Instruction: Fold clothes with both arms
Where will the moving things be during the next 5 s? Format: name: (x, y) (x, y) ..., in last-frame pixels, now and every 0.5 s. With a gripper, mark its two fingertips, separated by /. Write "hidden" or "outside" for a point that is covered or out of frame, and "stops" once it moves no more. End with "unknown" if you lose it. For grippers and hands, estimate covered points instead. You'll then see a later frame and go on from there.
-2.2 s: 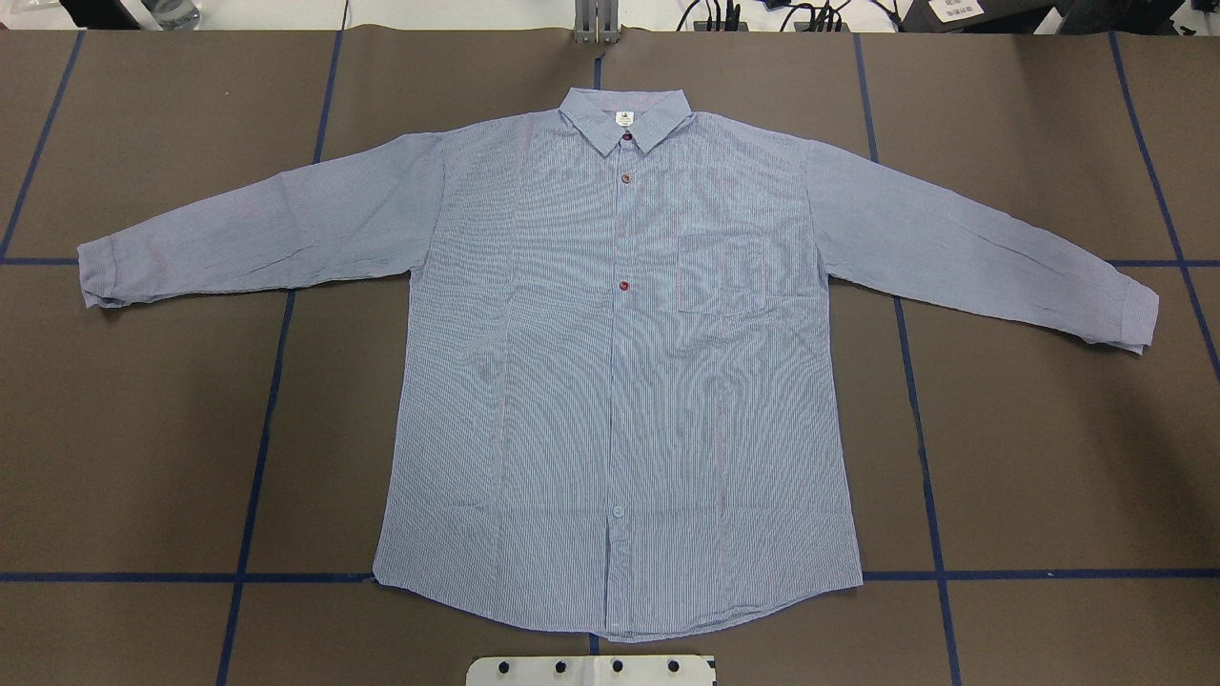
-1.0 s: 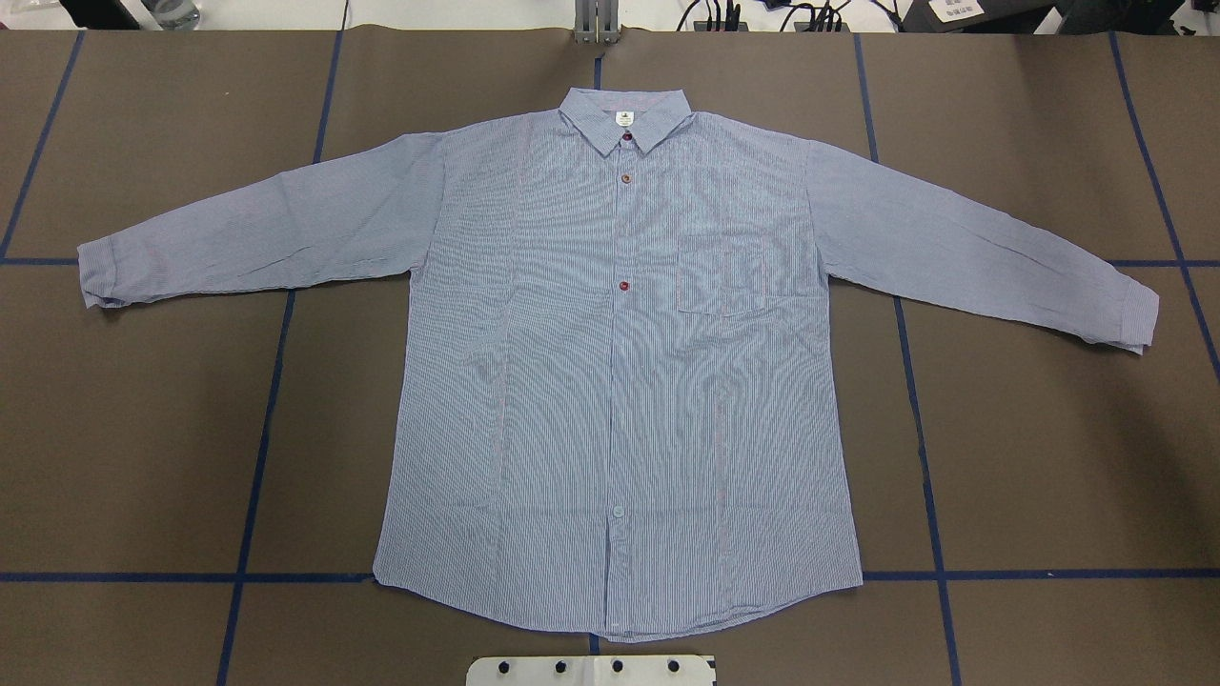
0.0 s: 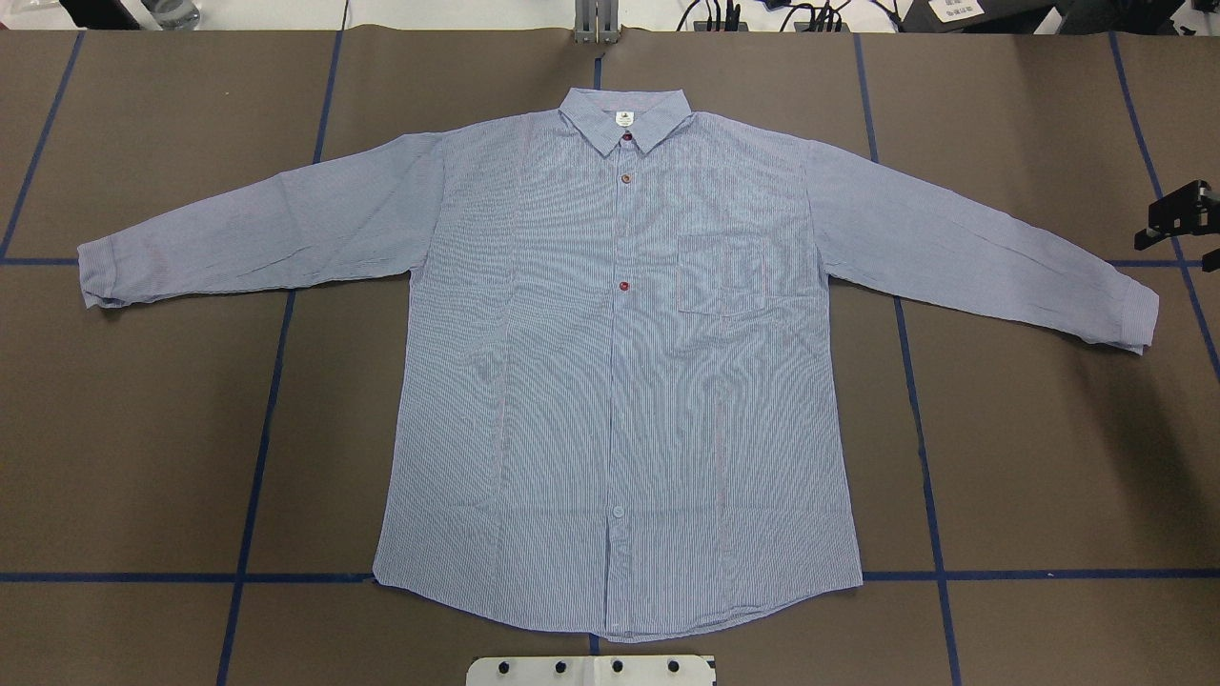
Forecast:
blue striped shirt: (620, 345) (620, 345) (620, 345) (620, 345) (620, 345) (620, 345) (613, 345) (604, 345) (589, 347) (577, 351) (572, 353)
robot's right gripper: (1141, 244)/(1204, 263) (1130, 264)/(1189, 290) (1129, 301)/(1182, 330) (1122, 321)/(1170, 347) (1116, 327)/(1151, 347) (1116, 330)/(1139, 343) (1118, 324)/(1121, 326) (1051, 263)/(1054, 265) (865, 184)/(868, 186) (678, 180)/(682, 182) (598, 179)/(602, 181)

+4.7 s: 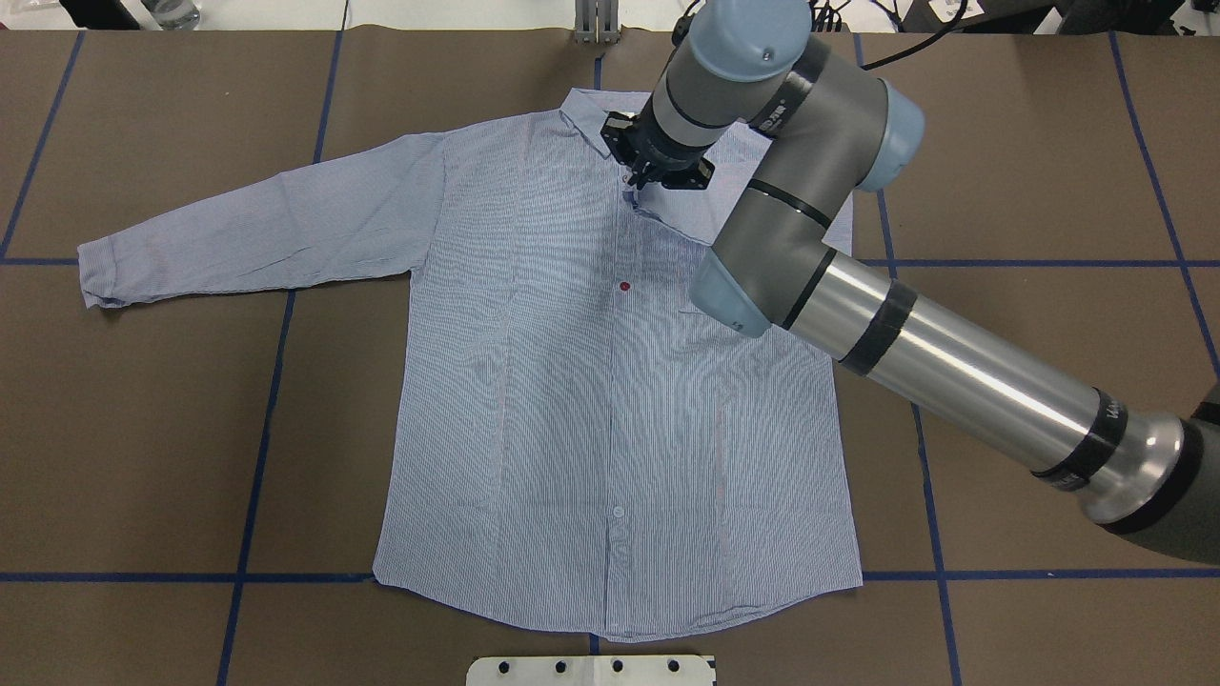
robot's left gripper: outside outside outside outside outside outside/(21, 180) (2, 229)/(58, 219) (28, 277)/(74, 259) (64, 308)/(96, 292) (69, 303)/(99, 286) (77, 298)/(101, 284)
robot's right gripper: (634, 180)/(638, 182) (583, 174)/(587, 176) (569, 167)/(573, 169) (540, 169)/(564, 181) (491, 154)/(559, 186) (551, 174)/(617, 206) (573, 178)/(639, 210) (604, 172)/(670, 205) (628, 174)/(693, 206) (636, 177)/(701, 210) (638, 180)/(703, 212)

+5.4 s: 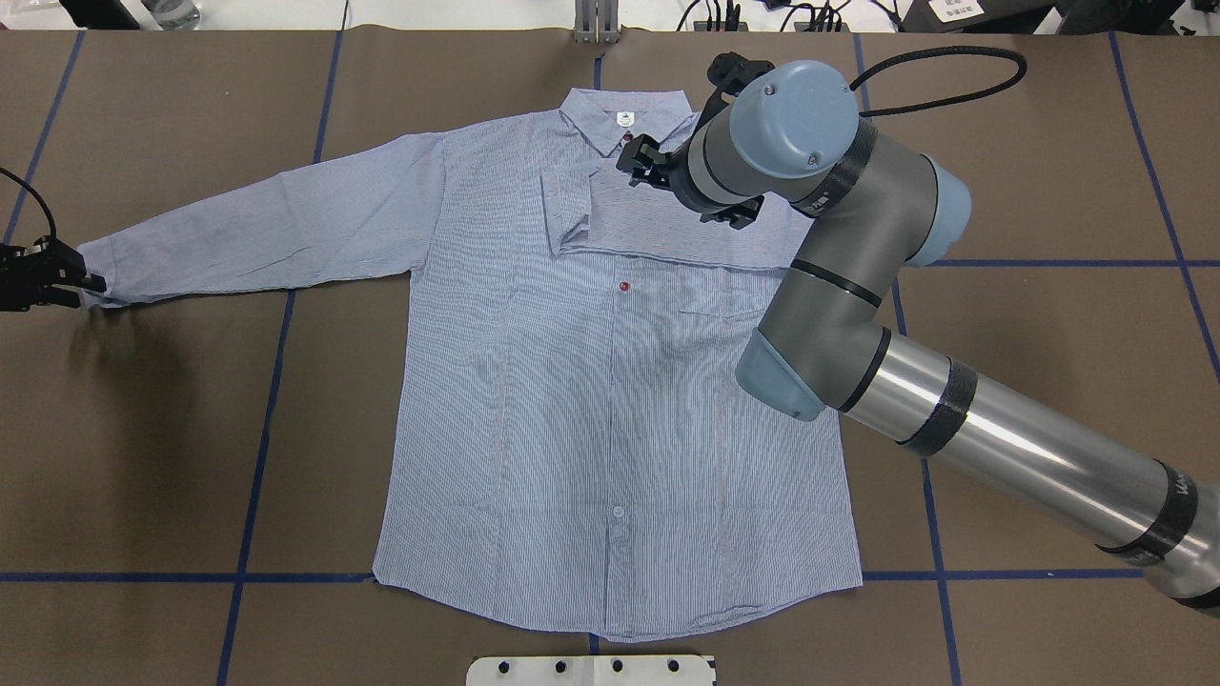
blue striped shirt: (568, 354) (568, 354) (568, 354) (573, 355) (586, 359) (602, 364) (618, 369) stops
robot's left gripper: (80, 300)/(105, 286) (85, 305)/(106, 293) (97, 298)/(98, 298) (134, 281)/(134, 280) (260, 176)/(260, 176) (474, 150)/(474, 150) (629, 186)/(630, 186) (684, 193)/(685, 192) (703, 223)/(704, 223) (728, 242)/(730, 241) (720, 249)/(767, 229)
robot's right gripper: (637, 181)/(702, 213) (636, 183)/(701, 215) (634, 183)/(699, 214) (649, 169)/(714, 203) (743, 142)/(811, 173) (825, 134)/(896, 162) (902, 137)/(975, 160) (907, 141)/(981, 163) stops

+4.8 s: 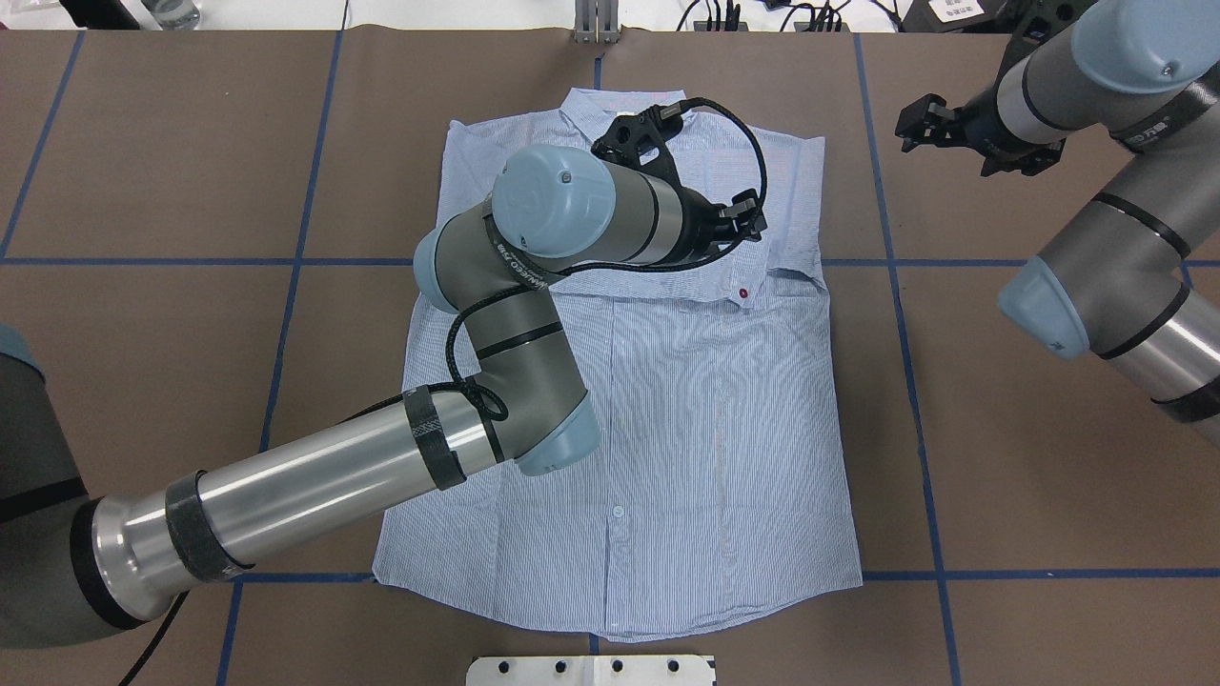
robot's left gripper: (724, 248)/(753, 236) (688, 255)/(759, 223) (575, 275)/(640, 244) (514, 275)/(575, 243) (495, 273)/(557, 239) (494, 271)/(556, 237) (494, 271)/(556, 237) (493, 272)/(555, 238) (451, 309)/(511, 268) (384, 463)/(443, 423) (360, 544)/(416, 510)
robot's right gripper: (908, 146)/(981, 167) (889, 169)/(961, 193) (807, 297)/(872, 341) (806, 458)/(865, 515) (826, 521)/(879, 573) (819, 539)/(868, 587) (827, 555)/(868, 593) (845, 573)/(850, 577) stops

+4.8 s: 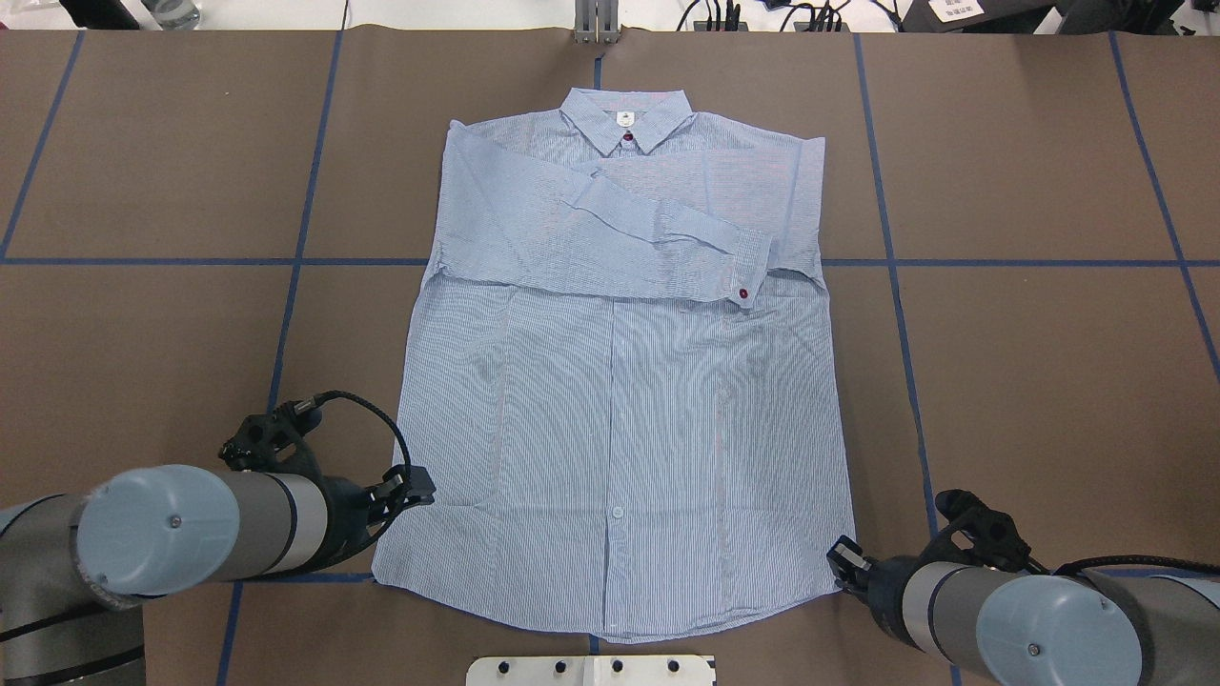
blue striped shirt: (623, 373) (623, 373) (623, 373) (623, 373) (623, 374) (624, 379) (625, 386) (625, 381) (625, 347) (627, 292) (628, 260)
robot's left gripper: (370, 531)/(427, 495) (352, 556)/(400, 527) (355, 578)/(399, 553) (357, 580)/(394, 559) (377, 569)/(379, 567) (380, 563)/(380, 562) (364, 574)/(365, 573) (401, 575)/(401, 574) (393, 459)/(394, 459) (373, 316)/(373, 315) (382, 212)/(383, 212)
robot's right gripper: (843, 578)/(844, 579) (843, 577)/(845, 579) (845, 577)/(846, 578) (849, 577)/(850, 578) (853, 576)/(854, 577) (859, 574)/(860, 575) (879, 577)/(880, 578) (878, 556)/(879, 557) (860, 459)/(861, 460) (859, 353)/(860, 354) (871, 257)/(871, 258)

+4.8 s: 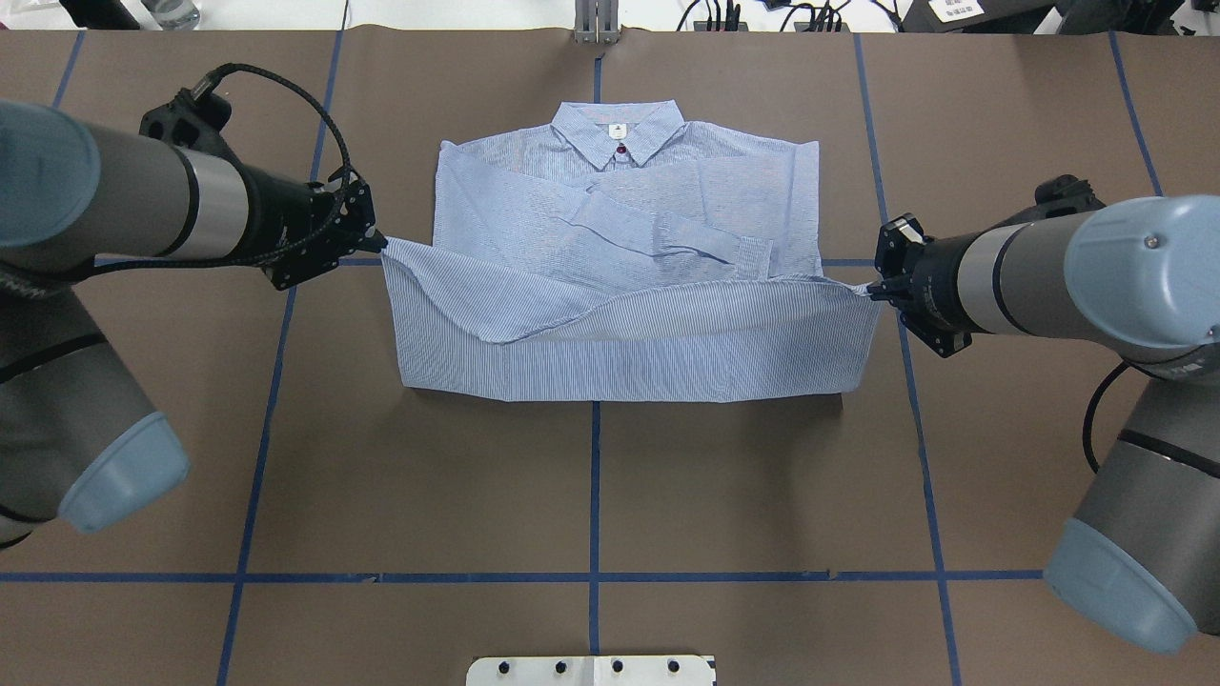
blue striped shirt: (629, 263) (626, 253) (624, 242) (622, 234) stops
robot's left gripper: (379, 241)/(380, 240) (383, 183)/(384, 182) (397, 137)/(397, 137) (414, 113)/(414, 113) (423, 105)/(424, 104) (427, 106)/(427, 105) (427, 113)/(428, 113) (423, 107)/(428, 102) (410, 102)/(430, 83) (401, 100)/(421, 81) (399, 101)/(420, 82)
robot's right gripper: (873, 287)/(874, 288) (866, 222)/(866, 223) (857, 169)/(858, 170) (846, 144)/(846, 145) (829, 141)/(830, 142) (823, 143)/(824, 144) (822, 147)/(823, 148) (812, 131)/(825, 154) (799, 127)/(816, 156) (808, 216)/(831, 250) (816, 274)/(844, 310)

